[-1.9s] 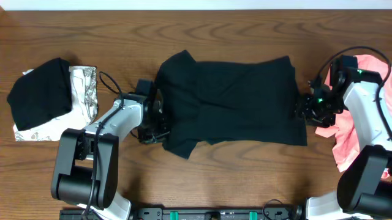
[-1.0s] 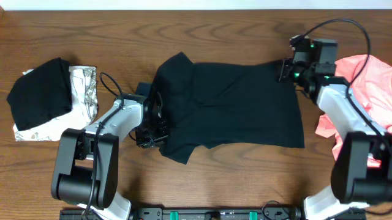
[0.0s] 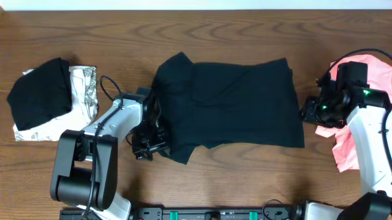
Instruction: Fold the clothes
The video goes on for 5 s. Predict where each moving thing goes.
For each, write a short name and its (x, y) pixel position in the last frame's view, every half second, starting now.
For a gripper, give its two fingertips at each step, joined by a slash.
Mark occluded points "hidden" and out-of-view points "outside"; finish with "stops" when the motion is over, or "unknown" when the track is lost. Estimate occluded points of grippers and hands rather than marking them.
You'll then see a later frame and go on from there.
robot's left gripper: (152, 160)/(169, 155) (157, 153)/(173, 148) (173, 155)/(174, 155) (167, 159)/(168, 159) (166, 156)/(167, 156) (167, 155)/(167, 155) stops
robot's right gripper: (300, 115)/(310, 118) (293, 131)/(303, 134) (293, 132)/(302, 135) (293, 133)/(301, 136) (289, 139)/(300, 143) (297, 137)/(313, 145) (295, 139)/(312, 148) (293, 139)/(310, 147) (291, 137)/(305, 145) (295, 139)/(298, 141) (297, 139)/(297, 139)

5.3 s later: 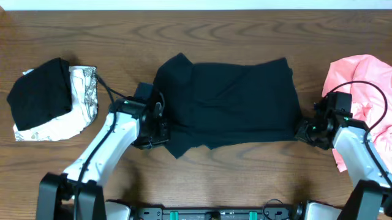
black t-shirt: (226, 103) (226, 99) (226, 95) stops
robot's left gripper: (163, 141)/(163, 141) (161, 127)/(162, 127) (159, 119)/(159, 119) (159, 115)/(160, 115) (160, 115)/(161, 115) (151, 120)/(168, 117) (153, 123)/(171, 120) (153, 127)/(170, 120) (142, 128)/(158, 119) stops
robot's right gripper: (300, 133)/(300, 133) (301, 125)/(301, 125) (303, 120)/(303, 120) (301, 118)/(301, 118) (301, 113)/(302, 114) (298, 112)/(305, 116) (279, 101)/(286, 101) (234, 122)/(242, 114) (224, 132)/(229, 125) (219, 127)/(223, 122) (218, 112)/(222, 108)

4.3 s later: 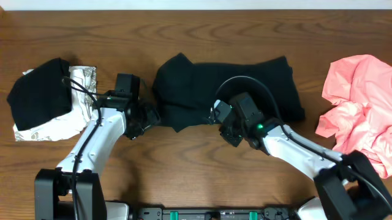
robot's left gripper: (142, 129)/(158, 119) (142, 129)/(158, 119) (142, 130)/(158, 121) (157, 131)/(173, 122) (165, 123)/(182, 116) (171, 129)/(188, 123) (174, 128)/(188, 123) (181, 126)/(182, 126) (183, 113)/(184, 113) (178, 94)/(179, 94) (169, 99)/(183, 94)
robot's right gripper: (220, 130)/(225, 123) (218, 119)/(222, 114) (220, 109)/(225, 105) (223, 108)/(228, 104) (224, 108)/(228, 104) (224, 108)/(228, 105) (224, 108)/(228, 105) (225, 108)/(228, 105) (230, 96)/(235, 94) (235, 101)/(238, 99) (227, 110)/(231, 106)

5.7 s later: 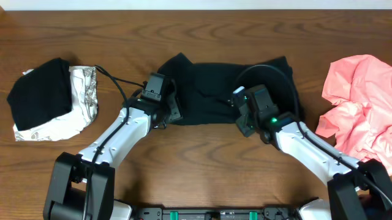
robot's left gripper: (164, 115)/(180, 110) (162, 117)/(180, 111) (162, 118)/(180, 112) (162, 119)/(179, 113) (162, 120)/(179, 114) (162, 120)/(179, 114) (162, 120)/(179, 114) (162, 120)/(179, 114) (162, 120)/(179, 114) (162, 120)/(179, 114) (164, 106)/(182, 101)
robot's right gripper: (241, 117)/(246, 114) (265, 121)/(271, 119) (285, 118)/(296, 118) (294, 114)/(306, 116) (294, 113)/(304, 115) (294, 114)/(303, 115) (297, 115)/(297, 115) (300, 97)/(300, 97) (299, 97)/(304, 99) (295, 110)/(296, 110) (294, 112)/(295, 112)

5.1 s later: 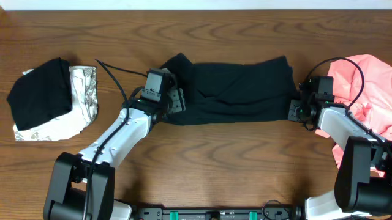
black t-shirt: (226, 92) (225, 94) (224, 96) (222, 97) (219, 100) (217, 104) (217, 105) stops
robot's left gripper: (166, 100)/(183, 97) (173, 105)/(186, 103) (165, 116)/(176, 113) (162, 118)/(175, 114) (158, 121)/(177, 116) (156, 125)/(176, 119) stops
robot's right gripper: (294, 112)/(295, 112) (294, 112)/(295, 112) (294, 112)/(295, 112) (294, 112)/(296, 112) (293, 117)/(294, 117) (291, 121)/(293, 122) (291, 123)/(293, 124) (291, 130)/(293, 130) (290, 130)/(293, 130) (290, 130)/(293, 131) (284, 128)/(293, 131)

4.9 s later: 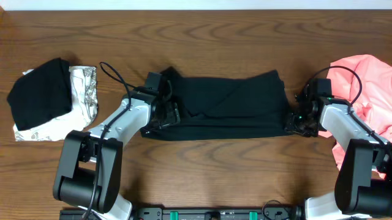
robot's right gripper: (285, 128)/(293, 131) (283, 127)/(293, 130) (283, 125)/(295, 129) (293, 100)/(314, 106) (297, 89)/(317, 94) (284, 66)/(305, 67) (267, 66)/(283, 66) (266, 71)/(277, 72) (265, 73)/(273, 74) (272, 80)/(272, 80) (287, 87)/(287, 87)

